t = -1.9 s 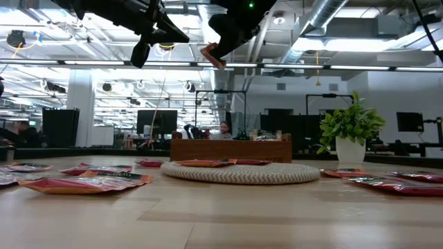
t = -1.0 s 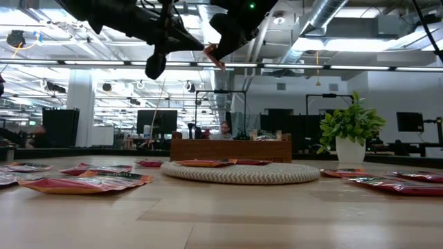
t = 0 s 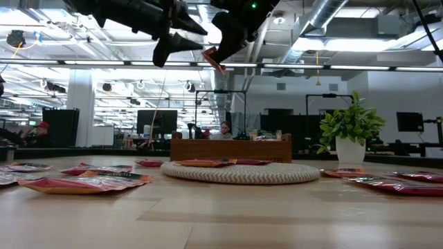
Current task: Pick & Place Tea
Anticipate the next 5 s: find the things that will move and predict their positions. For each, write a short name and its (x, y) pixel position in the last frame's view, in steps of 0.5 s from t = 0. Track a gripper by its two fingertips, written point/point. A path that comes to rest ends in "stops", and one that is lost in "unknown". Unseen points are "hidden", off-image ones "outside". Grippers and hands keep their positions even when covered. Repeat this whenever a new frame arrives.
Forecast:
orange tea packet: (214, 60) (213, 60) (211, 60) (211, 60) (210, 62) (211, 69) (224, 90) (236, 109) (234, 118) (231, 127) (231, 129)
robot's left gripper: (203, 46)/(207, 34) (203, 44)/(206, 33) (206, 50)/(209, 41) (209, 53)/(213, 46) (208, 55)/(208, 55) (203, 64)/(203, 64) (227, 77)/(227, 77) (227, 105)/(227, 105) (225, 114)/(225, 114) stops
robot's right gripper: (216, 62)/(216, 62) (215, 62)/(215, 62) (213, 61)/(213, 61) (214, 61)/(214, 61) (213, 61)/(213, 61) (228, 61)/(230, 60) (274, 55)/(275, 54) (279, 49)/(280, 48) (275, 47)/(276, 47) (270, 44)/(271, 44) (266, 41)/(267, 42)

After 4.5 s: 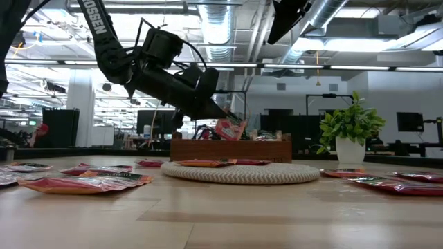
orange tea packet: (231, 127) (231, 129) (231, 132) (231, 134) (231, 136) (230, 140) stops
robot's left gripper: (224, 115)/(224, 115) (224, 117)/(224, 117) (229, 121)/(229, 121) (228, 123)/(228, 123) (228, 123)/(228, 123) (225, 117)/(230, 114) (176, 97)/(180, 94) (151, 98)/(154, 96) stops
robot's right gripper: (270, 44)/(271, 44) (266, 41)/(267, 42) (265, 41)/(267, 41) (264, 40)/(265, 40) (263, 40)/(264, 40) (263, 40)/(265, 40) (310, 45)/(308, 48) (340, 93)/(337, 96) (351, 129)/(349, 132) (355, 169)/(355, 169) (354, 172)/(354, 172)

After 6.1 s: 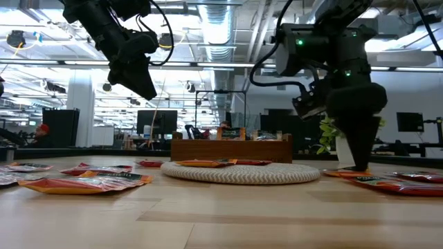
orange tea packet: (347, 173) (344, 158) (301, 103) (249, 84) (233, 89) (229, 104) (232, 119) (232, 129) (230, 130) (230, 140) (230, 142)
robot's left gripper: (152, 98)/(155, 95) (153, 97)/(156, 94) (156, 95)/(159, 92) (156, 95)/(160, 92) (156, 95)/(160, 92) (157, 94)/(160, 92) (157, 94)/(161, 91) (158, 93)/(161, 91) (159, 93)/(162, 90) (159, 92)/(162, 90) (161, 83)/(163, 79)
robot's right gripper: (361, 171)/(361, 171) (352, 141)/(352, 141) (313, 87)/(313, 87) (256, 73)/(256, 73) (250, 75)/(250, 75) (246, 101)/(246, 101) (244, 109)/(244, 109) (244, 117)/(244, 117) (241, 119)/(241, 119) stops

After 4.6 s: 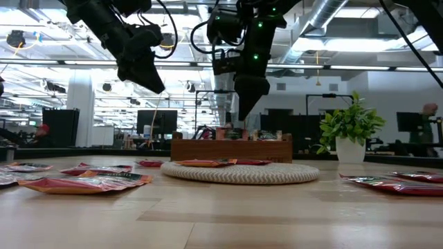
orange tea packet: (206, 163) (206, 163) (206, 163) (206, 163) (206, 163) (207, 163) (207, 163) (206, 163) (208, 162) (211, 162) (216, 148)
robot's left gripper: (161, 91)/(164, 89) (156, 77)/(158, 73) (131, 81)/(132, 74) (124, 84)/(124, 78) stops
robot's right gripper: (240, 120)/(240, 120) (240, 120)/(240, 118) (219, 82)/(217, 84) (205, 71)/(205, 75) (207, 122)/(208, 124) (214, 155)/(215, 156) (211, 156)/(213, 157) (208, 146)/(210, 146) (217, 161)/(218, 161) (216, 163)/(216, 163) (211, 143)/(211, 143)

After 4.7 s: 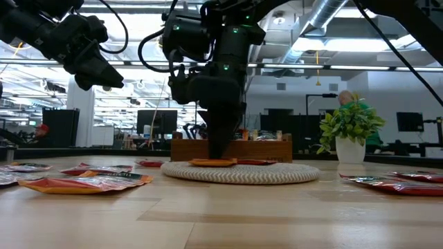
orange tea packet: (213, 163) (219, 139) (225, 115) (228, 116) (229, 129) (230, 133) (230, 137) (230, 141) stops
robot's left gripper: (124, 84)/(123, 78) (124, 84)/(123, 78) (124, 83)/(123, 78) (124, 83)/(123, 77) (124, 83)/(123, 77) (124, 83)/(123, 77) (124, 83)/(123, 77) (124, 83)/(123, 77) (124, 83)/(124, 77) (125, 76)/(124, 67) (143, 45)/(141, 34)
robot's right gripper: (213, 162)/(214, 162) (213, 112)/(213, 112) (232, 90)/(232, 90) (230, 104)/(230, 104) (229, 118)/(229, 118) (230, 124)/(230, 124) (231, 133)/(231, 133) (233, 134)/(234, 133) (239, 76)/(240, 76) (284, 43)/(284, 43) (311, 27)/(311, 27)

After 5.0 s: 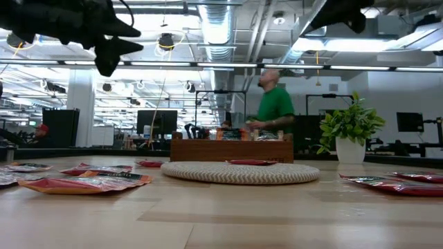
orange tea packet: (26, 167) (26, 167) (26, 167) (26, 167) (26, 167) (26, 167) (26, 167) (26, 168) (27, 167) (33, 160) (87, 105)
robot's left gripper: (143, 45)/(141, 34) (166, 49)/(164, 37) (162, 63)/(161, 51) (120, 79)/(116, 62) (67, 114)/(58, 106) (46, 148)/(32, 145) (45, 157)/(29, 154) (41, 167)/(25, 166) (33, 172)/(28, 172) (43, 150)/(43, 150) (82, 87)/(82, 87)
robot's right gripper: (311, 27)/(311, 27) (327, 18)/(327, 18) (346, 8)/(346, 8) (347, 15)/(347, 16) (346, 22)/(346, 22) (346, 22)/(346, 22) (346, 22)/(346, 22) (345, 24)/(345, 24) (345, 24)/(345, 24) (345, 28)/(345, 28) (345, 28)/(345, 28)

